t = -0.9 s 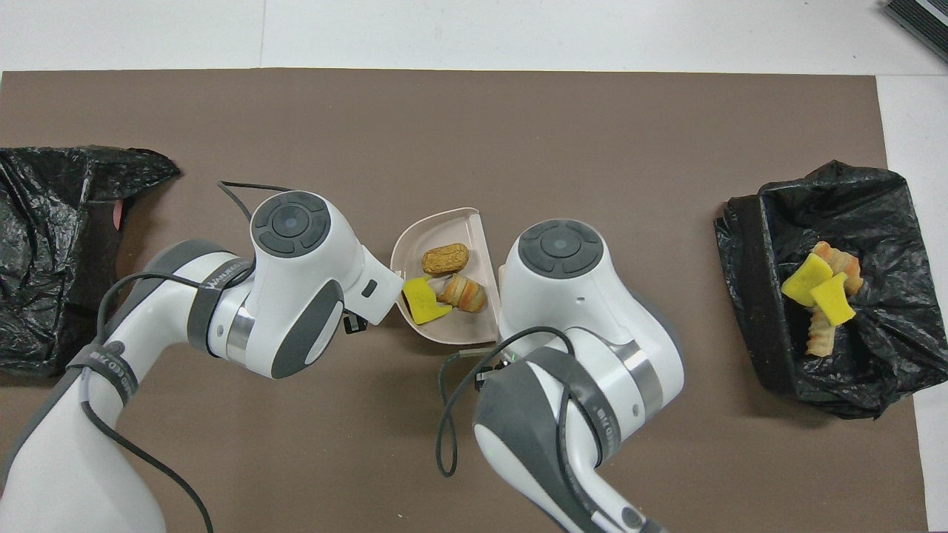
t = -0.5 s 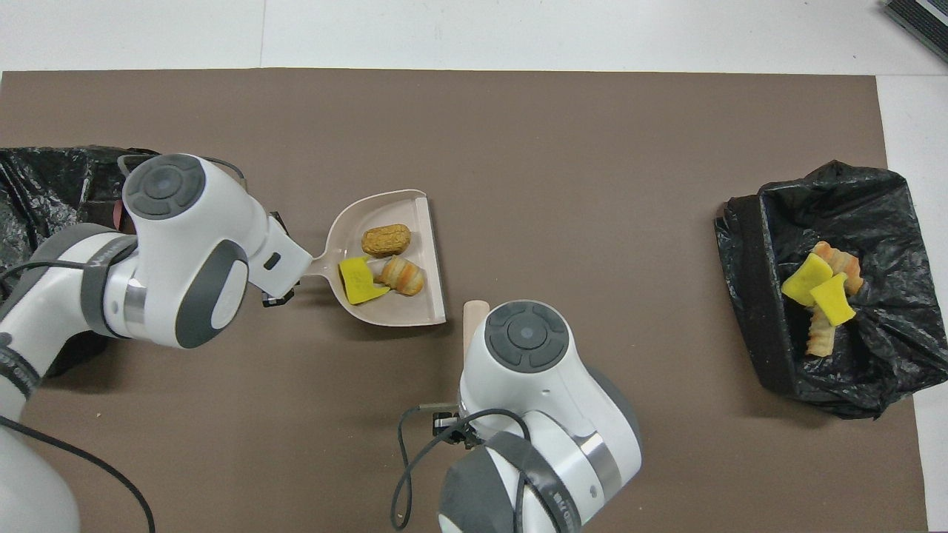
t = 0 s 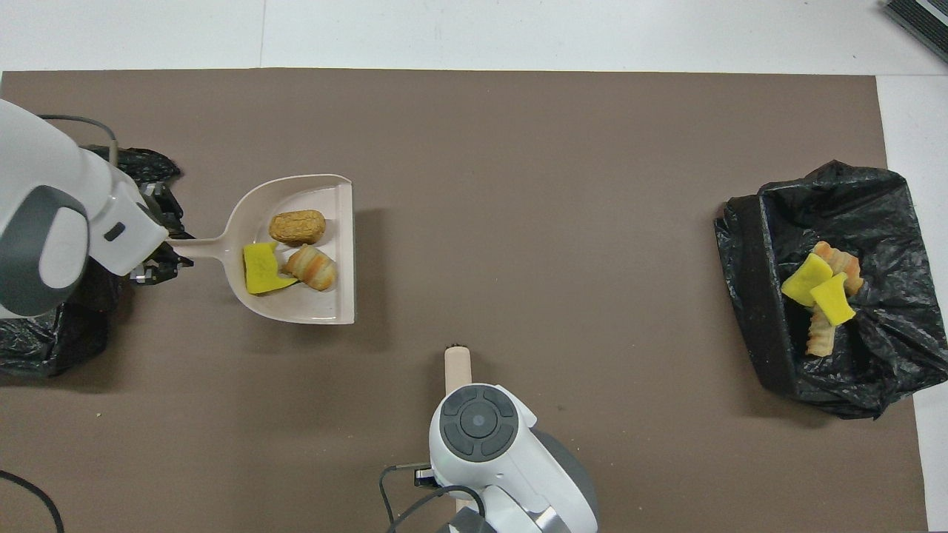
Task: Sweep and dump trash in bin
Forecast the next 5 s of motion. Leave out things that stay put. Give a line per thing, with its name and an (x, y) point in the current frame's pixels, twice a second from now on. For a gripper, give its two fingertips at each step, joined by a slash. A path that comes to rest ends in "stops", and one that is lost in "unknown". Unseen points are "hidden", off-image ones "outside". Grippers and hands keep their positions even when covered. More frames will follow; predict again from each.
beige dustpan: (277, 249) (151, 265) (43, 289) (0, 292) hidden hidden hidden hidden hidden hidden (4, 257)
brown nugget: (298, 227) (176, 237) (62, 262) (3, 265) hidden (40, 222) stops
striped croissant piece: (310, 266) (187, 281) (70, 306) (12, 311) hidden (18, 282) stops
yellow sponge piece: (265, 269) (138, 281) (64, 301) hidden hidden hidden hidden hidden hidden (0, 241) hidden
robot's left gripper: (183, 260)/(185, 240) (42, 268)/(47, 247) outside outside outside outside outside outside outside outside outside
robot's right gripper: (473, 481)/(457, 482) (486, 491)/(470, 492) (494, 487)/(462, 488) (522, 423)/(475, 419) (563, 387)/(502, 381) (597, 325)/(533, 321) (719, 249)/(646, 235) (856, 267)/(768, 260) (886, 270)/(795, 262) stops

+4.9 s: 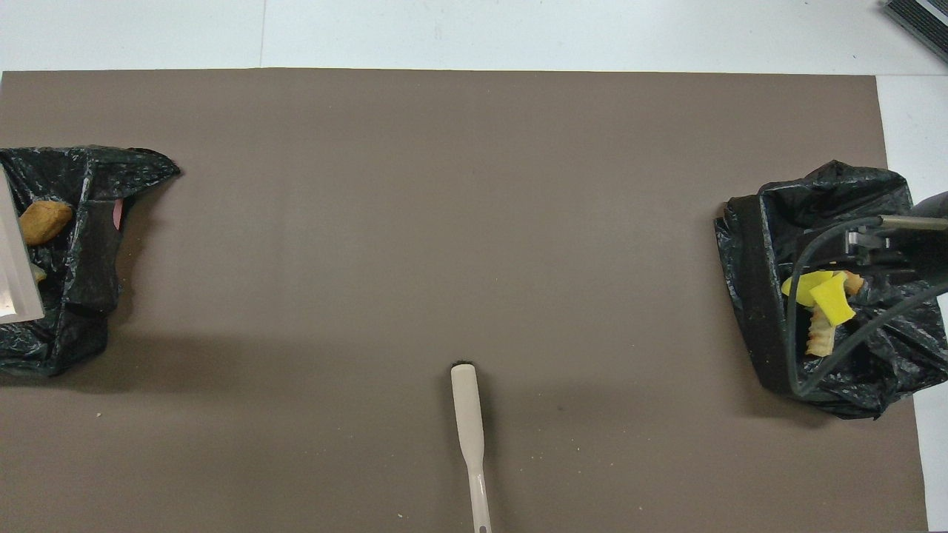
beige dustpan: (0, 259) (37, 237) (149, 221) (287, 234) (437, 246) (466, 264) (472, 258) stops
robot's left gripper: outside outside (76, 285)/(57, 270) (250, 306)/(229, 296) (424, 324)/(405, 320) (471, 323)/(452, 323) (487, 320)/(459, 320) (473, 293)/(417, 297) (364, 249)/(307, 249) (225, 228)/(160, 223) (113, 250)/(40, 254)

